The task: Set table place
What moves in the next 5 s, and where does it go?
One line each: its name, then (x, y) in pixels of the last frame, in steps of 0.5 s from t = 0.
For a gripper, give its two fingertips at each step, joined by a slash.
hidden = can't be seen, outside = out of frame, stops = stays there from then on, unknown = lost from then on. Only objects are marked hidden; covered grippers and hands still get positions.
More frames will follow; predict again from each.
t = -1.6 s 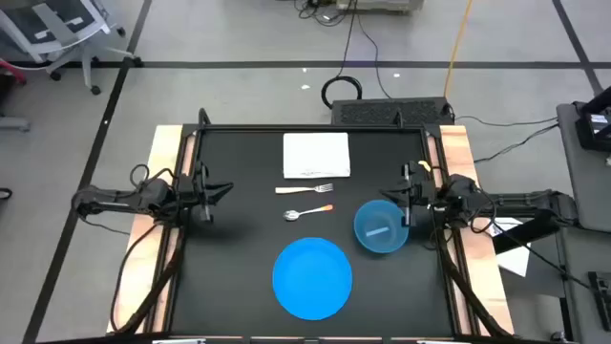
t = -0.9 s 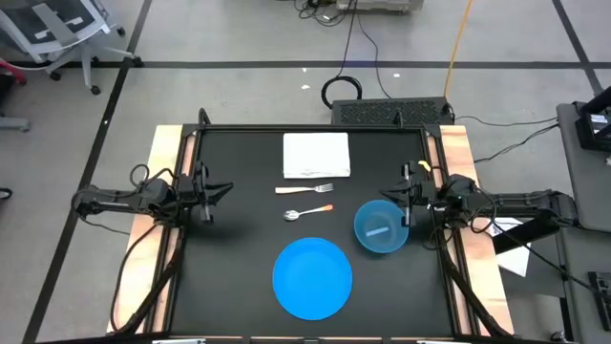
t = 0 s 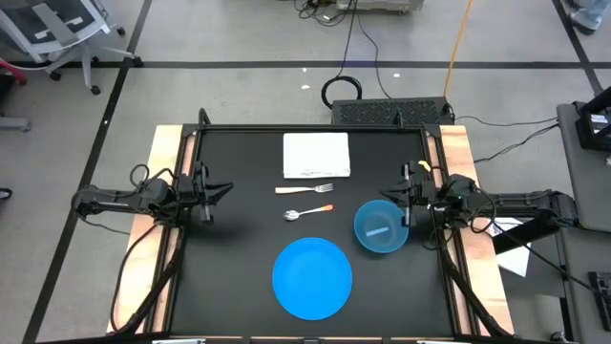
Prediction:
left gripper: (233, 183)/(233, 186) (233, 183)/(233, 186) (233, 183)/(233, 186) (233, 183)/(233, 186) (233, 183)/(233, 186) (233, 183)/(233, 186) (233, 183)/(233, 186) (231, 182)/(232, 185) (227, 177)/(228, 180) (221, 172)/(222, 174) (218, 169)/(219, 172)
right gripper: (379, 190)/(379, 192) (379, 190)/(379, 192) (379, 190)/(379, 192) (379, 190)/(379, 192) (379, 190)/(379, 192) (379, 190)/(379, 192) (379, 190)/(379, 192) (379, 190)/(379, 192) (379, 184)/(378, 190) (379, 177)/(376, 187) (383, 174)/(378, 189)

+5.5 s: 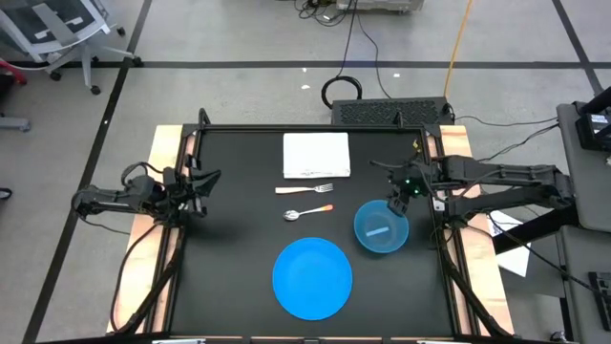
translucent blue bowl: (381, 226) (381, 226) (381, 226) (381, 226) (381, 226) (382, 228) (375, 228) (363, 228) (347, 243) (333, 256) (320, 264)
right gripper: (392, 178)/(387, 197) (399, 186)/(391, 205) (397, 193)/(391, 211) (396, 197)/(390, 213) (395, 199)/(390, 212) (393, 204)/(391, 209) (386, 204)/(384, 208) (373, 203)/(371, 208) (354, 215)/(352, 220) (336, 227)/(334, 232) (322, 236)/(322, 241)

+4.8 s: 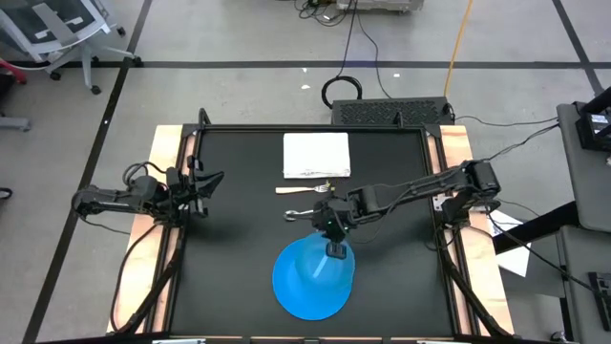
translucent blue bowl: (325, 261) (316, 268) (314, 273) (316, 272) (316, 273) stops
left gripper: (223, 172)/(224, 175) (223, 172)/(224, 175) (224, 172)/(224, 175) (224, 172)/(225, 175) (225, 172)/(226, 175) (225, 173)/(226, 176) (225, 173)/(226, 176) (225, 173)/(226, 176) (226, 174)/(227, 177) (228, 177)/(229, 180) (242, 174)/(243, 177)
right gripper: (327, 233)/(326, 238) (318, 240)/(318, 245) (316, 245)/(316, 250) (318, 245)/(318, 250) (319, 246)/(319, 251) (319, 247)/(319, 252) (317, 247)/(317, 253) (316, 245)/(318, 256) (315, 241)/(318, 257) (312, 231)/(317, 247) (317, 219)/(322, 232)

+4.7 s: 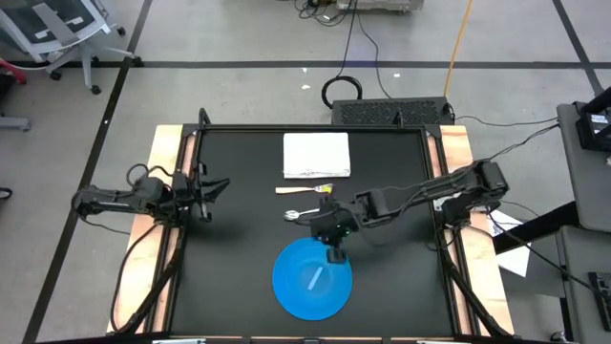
left gripper: (229, 179)/(230, 182) (250, 171)/(251, 174) (271, 164)/(272, 167) (290, 160)/(290, 163) (300, 170)/(299, 174) (297, 176)/(295, 186) (292, 179)/(292, 192) (292, 182)/(292, 195) stops
right gripper: (311, 226)/(317, 243) (321, 213)/(325, 225) (331, 201)/(333, 207) (339, 189)/(339, 192) (340, 185)/(340, 188) stops

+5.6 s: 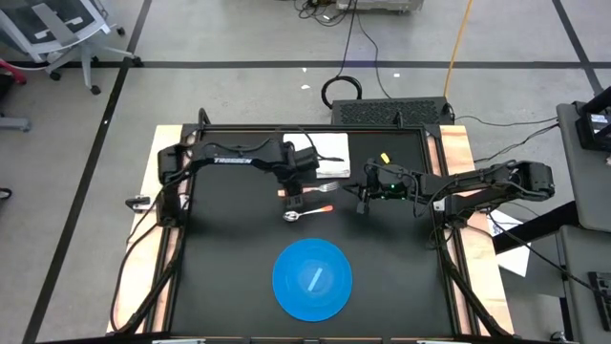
fork with cream handle: (308, 189) (293, 188) (282, 217) (270, 246) (263, 261) (260, 269) (256, 276) (254, 275) (255, 276) (257, 278) (260, 281)
left gripper: (293, 189)/(294, 195) (280, 192)/(283, 197) (271, 226)/(274, 229) (261, 260)/(266, 262) (256, 277)/(261, 279) (252, 284)/(257, 286) (249, 290)/(254, 292) (247, 289)/(251, 291) (248, 290)/(253, 292) (251, 293)/(255, 294) (254, 295)/(258, 297)

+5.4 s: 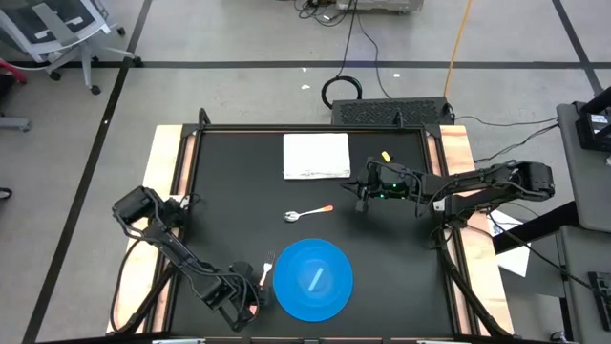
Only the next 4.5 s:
left gripper: (256, 297)/(261, 299) (256, 298)/(266, 302) (251, 281)/(264, 287) (244, 252)/(254, 258) (255, 207)/(259, 210) (258, 186)/(259, 189) (258, 176)/(259, 179) (256, 176)/(256, 179) (252, 182)/(252, 185) (247, 188)/(247, 191)
right gripper: (340, 183)/(340, 186) (340, 183)/(340, 186) (340, 183)/(340, 186) (340, 183)/(340, 186) (340, 183)/(340, 186) (340, 188)/(340, 191) (348, 185)/(348, 188) (356, 181)/(356, 184) (362, 182)/(362, 185) (368, 183)/(368, 186)

